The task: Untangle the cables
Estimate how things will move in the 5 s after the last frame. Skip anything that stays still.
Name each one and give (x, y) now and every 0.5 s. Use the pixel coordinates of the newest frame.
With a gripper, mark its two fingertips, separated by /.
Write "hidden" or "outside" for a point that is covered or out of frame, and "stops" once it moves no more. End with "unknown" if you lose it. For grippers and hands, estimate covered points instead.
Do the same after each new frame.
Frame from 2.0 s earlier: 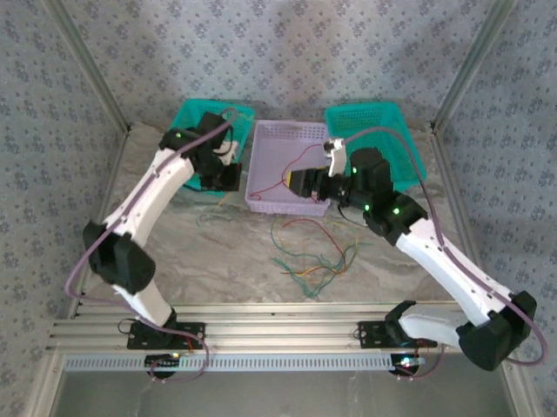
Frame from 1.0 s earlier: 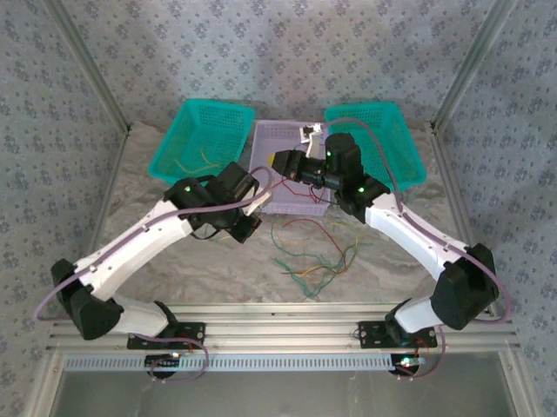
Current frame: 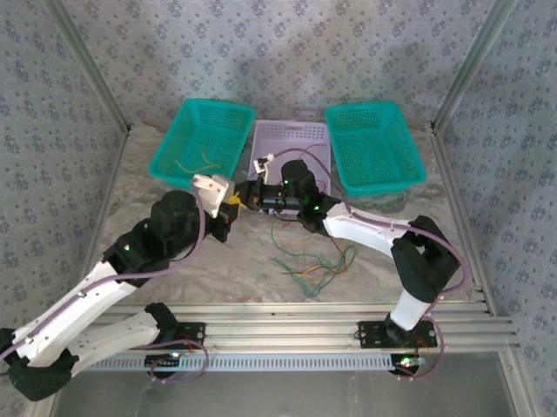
yellow cable: (231, 207) (226, 201) (221, 192) (214, 177) (206, 162) (202, 162) (211, 150) (211, 147) stops
robot's left gripper: (237, 200)/(237, 200) (219, 183)/(243, 191) (170, 164)/(206, 164) (146, 181)/(183, 176) (146, 190)/(184, 186) (145, 189)/(183, 185) (147, 189)/(185, 184) (150, 189)/(187, 185) (183, 204)/(215, 199) (230, 225)/(259, 224) (243, 230)/(273, 231)
robot's right gripper: (227, 195)/(227, 195) (225, 197)/(225, 198) (239, 169)/(240, 169) (202, 144)/(203, 144) (209, 159)/(212, 161) (201, 158)/(216, 163) (211, 150)/(232, 155) (211, 153)/(235, 151) (274, 187)/(299, 179) (329, 228)/(354, 231) (338, 229)/(360, 233)

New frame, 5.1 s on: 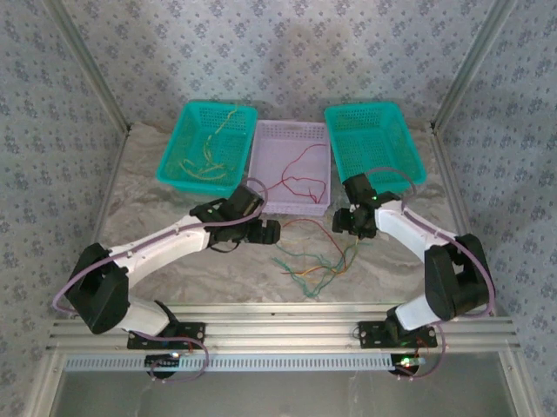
yellow cable: (342, 249) (342, 249) (341, 251) (340, 253) (336, 224) (332, 195) (327, 167) (323, 162) (318, 157) (326, 158) (342, 165)
yellow cable: (306, 255) (306, 255) (306, 256) (305, 257) (306, 245) (307, 233) (307, 222) (304, 218) (300, 214) (293, 214) (285, 216)
red cable: (319, 246) (319, 246) (319, 247) (319, 248) (314, 235) (310, 223) (306, 211) (303, 211) (301, 211) (291, 212) (276, 215)
green cable: (303, 260) (303, 260) (303, 260) (303, 262) (307, 248) (310, 235) (314, 222) (309, 211) (305, 200) (298, 202) (291, 212)
green cable: (320, 270) (320, 271) (319, 272) (318, 273) (317, 259) (317, 245) (316, 231) (313, 244) (310, 258) (309, 263) (309, 263)
robot's left gripper: (245, 231)/(274, 232) (246, 230)/(275, 232) (247, 229)/(276, 231) (247, 231)/(276, 232) (247, 231)/(276, 232) (249, 228)/(278, 230) (264, 224)/(291, 225) (273, 226)/(297, 227) (276, 225)/(296, 227) (279, 225)/(285, 226) (272, 225)/(272, 225)
robot's right gripper: (339, 227)/(359, 230) (340, 226)/(347, 227) (331, 225)/(344, 226) (334, 233)/(344, 233) (337, 230)/(337, 230) (334, 187)/(334, 187) (327, 137)/(328, 137) (319, 135)/(319, 135) (312, 134)/(312, 134) (316, 132)/(316, 132) (339, 134)/(339, 134)

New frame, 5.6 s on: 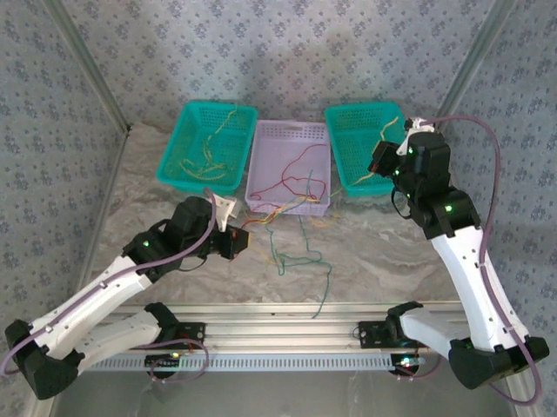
yellow cable: (360, 172) (352, 159) (335, 141) (319, 124) (277, 125) (232, 135) (226, 147) (225, 149) stops
yellow cable: (275, 218) (254, 220) (238, 219) (222, 219) (215, 224) (211, 229) (211, 228) (212, 228) (214, 227) (220, 217) (227, 212)
red cable: (260, 217) (243, 212) (229, 212) (216, 213) (210, 217) (207, 222) (204, 222) (204, 221) (206, 219) (210, 212) (216, 211)
green cable: (283, 223) (264, 226) (245, 227) (226, 227) (218, 232) (214, 237) (215, 237) (215, 237) (216, 235) (220, 228) (225, 228)
robot's left gripper: (249, 236)/(249, 236) (210, 223)/(210, 223) (216, 219)/(216, 219) (212, 218)/(212, 218) (202, 225)/(202, 225) (201, 227)/(201, 227) (201, 227)/(201, 227) (201, 227)/(201, 227) (203, 226)/(203, 226) (210, 214)/(210, 214) (220, 212)/(221, 212)
robot's right gripper: (381, 146)/(382, 146) (406, 150)/(406, 151) (402, 129)/(402, 129) (353, 112)/(353, 112) (259, 114)/(259, 114) (229, 121)/(229, 120) (223, 152)/(225, 151) (212, 150)/(231, 144) (221, 134)/(242, 127) (255, 174)/(270, 160) (241, 206)/(254, 192)

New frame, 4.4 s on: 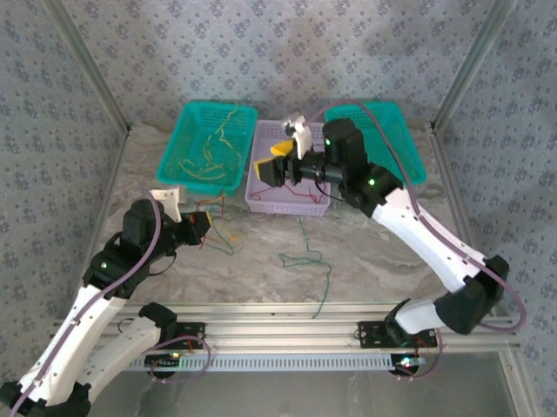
yellow cable: (218, 217) (226, 212) (234, 208) (250, 197) (287, 188) (271, 167) (240, 143) (206, 134) (214, 146) (211, 159) (211, 160)
red cable: (209, 212) (215, 211) (221, 210) (220, 211) (217, 219) (210, 222) (202, 222) (199, 222) (199, 222) (201, 221) (205, 216)
green cable: (219, 228) (224, 228) (229, 228) (226, 231) (230, 230) (225, 231) (218, 234) (212, 235) (210, 235) (210, 235) (214, 232)
robot's left gripper: (209, 215)/(209, 215) (220, 212)/(220, 212) (224, 214)/(224, 214) (220, 215)/(220, 215) (219, 226)/(219, 226) (205, 226)/(205, 226) (200, 231)/(200, 231) (197, 230)/(197, 230) (197, 230)/(197, 230) (198, 230)/(198, 230) (203, 224)/(203, 224)
robot's right gripper: (255, 165)/(271, 152) (244, 205)/(257, 192) (242, 200)/(244, 198) (276, 180)/(276, 180) (320, 158)/(321, 158) (371, 128)/(371, 128) (289, 103)/(289, 103) (231, 95)/(231, 95) (221, 123)/(221, 123) (223, 123)/(236, 121) (256, 160)/(268, 150)

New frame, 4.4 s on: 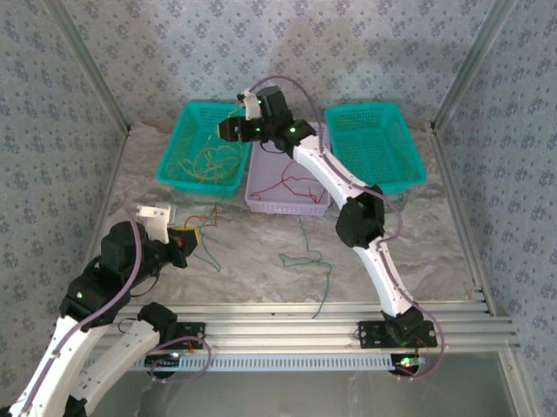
red cable: (200, 222) (204, 217) (207, 212) (210, 208) (206, 195) (210, 177) (233, 169) (260, 164) (286, 160) (292, 171) (294, 172)
green cable: (209, 235) (213, 232) (218, 229) (221, 224) (234, 215) (301, 195) (340, 169) (370, 143) (399, 117) (401, 119) (394, 124)
robot's left gripper: (197, 230)/(197, 230) (201, 227)/(201, 227) (208, 217)/(208, 217) (212, 211)/(212, 211) (209, 209)/(209, 209) (210, 191)/(210, 191) (223, 168)/(223, 168) (257, 152)/(257, 152) (279, 159)/(279, 159) (291, 171)/(291, 171) (295, 178)/(298, 178)
robot's right gripper: (219, 130)/(232, 129) (257, 135)/(271, 127) (243, 229)/(252, 216) (224, 244)/(233, 231) (239, 228)/(239, 228) (316, 192)/(316, 192) (376, 174)/(376, 174) (381, 164)/(381, 164) (386, 165)/(386, 165) (385, 165)/(385, 165) (382, 168)/(382, 168)

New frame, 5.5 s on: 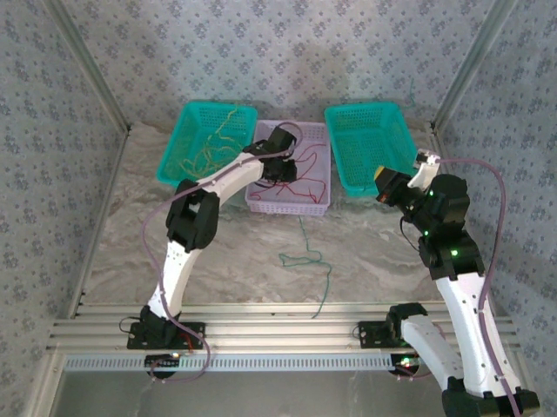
green cable: (392, 127) (391, 127) (385, 130) (376, 140) (367, 149) (361, 151) stops
green cable: (309, 263) (309, 263) (309, 263) (309, 263) (309, 263) (309, 263) (309, 263) (308, 264) (305, 266) (302, 268) (300, 242)
robot's left gripper: (287, 176)/(292, 176) (282, 170)/(297, 170) (278, 148)/(306, 147) (261, 145)/(293, 143) (236, 171)/(268, 170) (214, 190)/(246, 188) (207, 186)/(239, 184) (206, 184)/(238, 182) (204, 184)/(237, 181) stops
robot's right gripper: (380, 169)/(380, 169) (379, 169)/(379, 170) (375, 165)/(375, 165) (381, 150)/(381, 150) (372, 150)/(374, 152) (360, 143)/(374, 150) (323, 180)/(342, 181) (307, 253)/(325, 248) (312, 261)/(323, 259) (317, 257)/(317, 257) (318, 231)/(318, 231)

